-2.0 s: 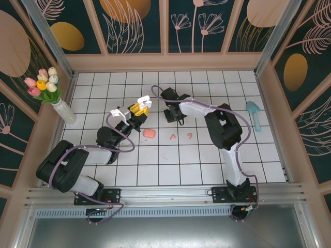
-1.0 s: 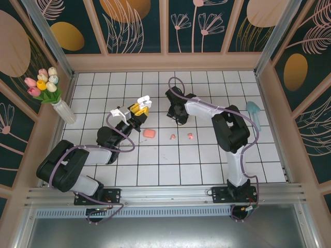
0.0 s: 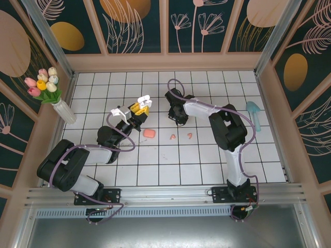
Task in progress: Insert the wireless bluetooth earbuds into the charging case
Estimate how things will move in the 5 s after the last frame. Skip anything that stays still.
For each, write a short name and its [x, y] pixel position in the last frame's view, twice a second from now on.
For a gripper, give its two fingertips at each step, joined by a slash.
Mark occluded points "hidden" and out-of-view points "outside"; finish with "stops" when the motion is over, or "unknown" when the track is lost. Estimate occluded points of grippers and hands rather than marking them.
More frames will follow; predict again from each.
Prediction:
robot's right gripper: [175, 118]/[178, 120] [176, 117]/[178, 118] [174, 122]/[176, 122] [172, 119]/[179, 121] [176, 116]/[183, 119] [176, 119]/[180, 123] [175, 120]/[179, 123] [175, 121]/[178, 124] [177, 120]/[178, 121] [179, 116]/[180, 116] [180, 117]/[186, 119]

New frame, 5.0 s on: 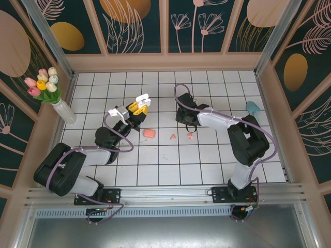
robot's right gripper: [180, 117]/[186, 119] [179, 118]/[186, 119] [177, 119]/[184, 121] [177, 119]/[187, 121] [174, 117]/[183, 114] [177, 121]/[185, 118] [176, 123]/[184, 120] stops

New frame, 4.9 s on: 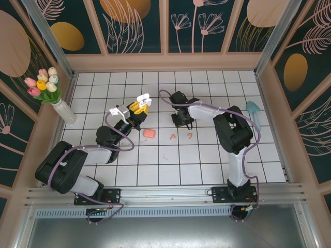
white charging case: [144, 100] [144, 100] [144, 100] [144, 100] [144, 100] [145, 100] [149, 101] [154, 98] [157, 94] stops
robot's left gripper: [144, 103]/[147, 105] [144, 103]/[147, 105] [144, 103]/[147, 105] [144, 103]/[147, 105] [144, 103]/[147, 105] [144, 102]/[147, 105] [148, 103]/[151, 106] [153, 100]/[156, 103] [155, 95]/[158, 98] stops
robot's right gripper: [179, 123]/[182, 122] [179, 123]/[182, 122] [178, 124]/[184, 122] [177, 123]/[183, 121] [179, 124]/[183, 122] [180, 113]/[183, 112] [176, 92]/[180, 92] [166, 82]/[170, 81] [160, 80]/[164, 80] [160, 86]/[164, 85] [164, 82]/[168, 81]

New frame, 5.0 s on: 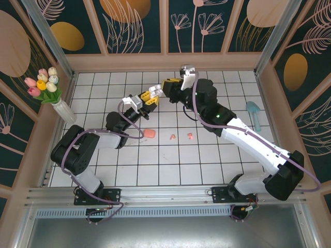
robot's right gripper: [164, 82]/[168, 81] [162, 80]/[166, 79] [158, 82]/[161, 81] [156, 82]/[160, 81] [156, 83]/[159, 82] [156, 85]/[159, 84] [156, 88]/[160, 86] [155, 88]/[161, 85] [155, 87]/[162, 84] stops

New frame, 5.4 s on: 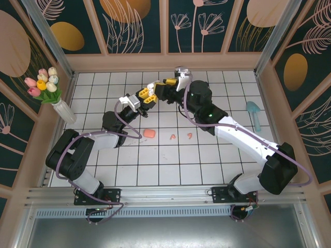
white charging case: [154, 88] [155, 88] [158, 91] [160, 93] [163, 94] [166, 96] [168, 98] [167, 102] [167, 105] stops
robot's left gripper: [154, 90]/[156, 93] [154, 90]/[157, 94] [156, 93]/[159, 96] [158, 93]/[160, 96] [159, 91]/[162, 95] [165, 90]/[167, 91] [167, 104]/[169, 103] [161, 103]/[172, 98] [125, 89]/[138, 82] [100, 102]/[114, 91] [99, 105]/[113, 93]
robot's right gripper: [155, 84]/[164, 81] [164, 66]/[172, 65] [156, 62]/[163, 62] [156, 78]/[161, 77] [164, 83]/[170, 83] [183, 101]/[190, 103] [181, 108]/[188, 111] [180, 110]/[189, 114] [158, 118]/[171, 122] [144, 127]/[158, 131] [143, 129]/[156, 133]

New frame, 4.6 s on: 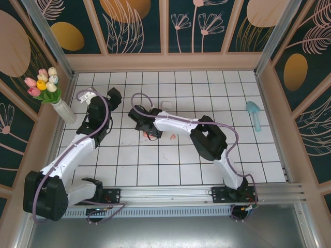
pink charging case: [149, 133] [149, 133] hidden hidden hidden hidden [164, 103] [163, 102] [161, 102] stops
robot's left gripper: [99, 102]/[113, 91] [100, 105]/[113, 93] [103, 105]/[116, 94] [103, 107]/[117, 96] [103, 112]/[116, 101] [106, 111]/[119, 101] [128, 109]/[137, 106] [144, 109]/[147, 107] [155, 105]/[157, 105] [156, 103]/[159, 103] [159, 103]/[162, 102]
robot's right gripper: [143, 127]/[157, 131] [143, 129]/[156, 133] [142, 132]/[155, 134] [143, 132]/[155, 134] [144, 132]/[154, 134] [148, 126]/[158, 129] [164, 102]/[173, 108] [160, 98]/[167, 105] [158, 97]/[165, 105] stops

